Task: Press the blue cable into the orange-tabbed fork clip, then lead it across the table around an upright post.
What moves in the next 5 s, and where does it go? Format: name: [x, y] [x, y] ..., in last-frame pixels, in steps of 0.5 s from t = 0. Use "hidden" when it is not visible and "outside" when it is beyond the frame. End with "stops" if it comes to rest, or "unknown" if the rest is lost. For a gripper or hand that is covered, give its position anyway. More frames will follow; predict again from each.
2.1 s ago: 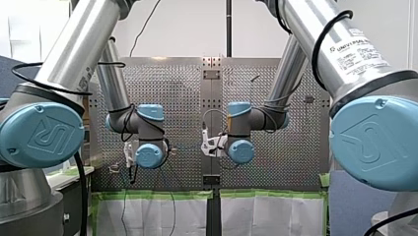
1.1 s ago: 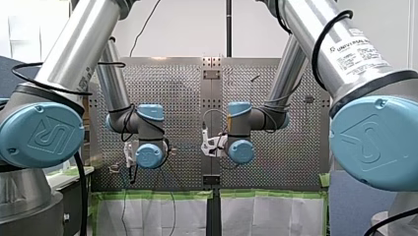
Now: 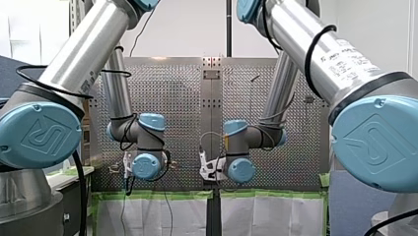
blue cable: [167, 194] [167, 195] [167, 194] [164, 188] [162, 182] [159, 184] [157, 184] [157, 186] stops
robot's left gripper: [165, 157] [165, 157] [165, 157] [156, 152] [152, 134] [148, 138] [143, 147] [150, 152] [153, 161] [153, 159] [150, 159]
robot's right gripper: [223, 163] [223, 164] [223, 164] [217, 145] [216, 138] [214, 151] [219, 148] [221, 158] [223, 156] [223, 159] [222, 167]

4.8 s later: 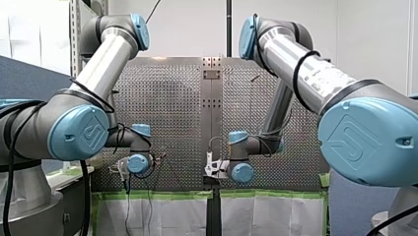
robot's left gripper: [151, 159] [149, 158] [149, 157] [148, 157] [148, 157] [146, 156] [147, 165] [146, 168] [147, 163] stops

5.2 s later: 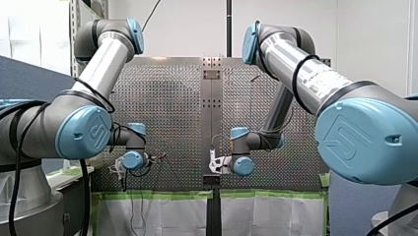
robot's left gripper: [149, 159] [150, 157] [150, 156] [152, 162] [151, 161] [150, 163] [148, 175] [148, 178] [148, 174] [153, 164] [157, 147]
robot's right gripper: [226, 162] [227, 161] [229, 161] [231, 160] [234, 158] stops

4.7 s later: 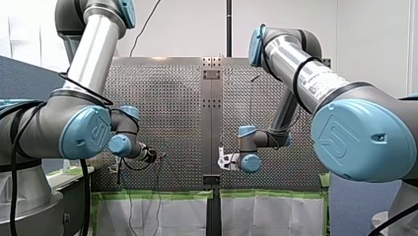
robot's left gripper: [154, 156] [156, 148] [154, 159] [155, 165] [154, 164] [153, 165] [157, 166] [163, 163] [165, 160] [170, 161] [170, 174]

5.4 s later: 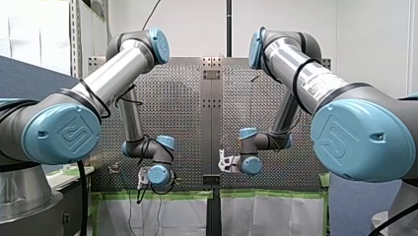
blue cable: [163, 189] [163, 189] [163, 189] [163, 189] [163, 189] [163, 189] [163, 189] [163, 188] [164, 184] [164, 177] [164, 171]
robot's left gripper: [172, 178] [173, 182] [178, 165] [179, 167] [179, 165] [177, 165] [178, 165] [177, 165] [180, 159] [186, 140] [187, 122]
robot's right gripper: [235, 161] [235, 161] [235, 161] [235, 162] [235, 162] [236, 162] [236, 162] [236, 163] [237, 157] [237, 136] [235, 129]

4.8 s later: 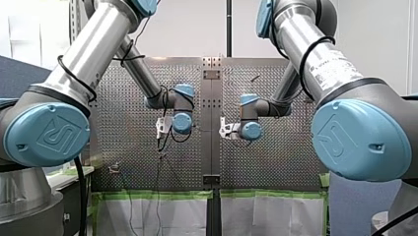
blue cable: [164, 173] [164, 168] [164, 164] [165, 161] [165, 156] [166, 153] [167, 149] [168, 145] [171, 143] [178, 141] [180, 139]
robot's left gripper: [186, 127] [189, 119] [190, 115] [190, 107] [190, 95] [192, 88] [194, 81] [197, 73] [203, 64] [208, 61] [212, 59]
robot's right gripper: [236, 130] [234, 120] [233, 107] [232, 100] [231, 92] [231, 81] [233, 72] [238, 65] [247, 60] [257, 62] [265, 62]

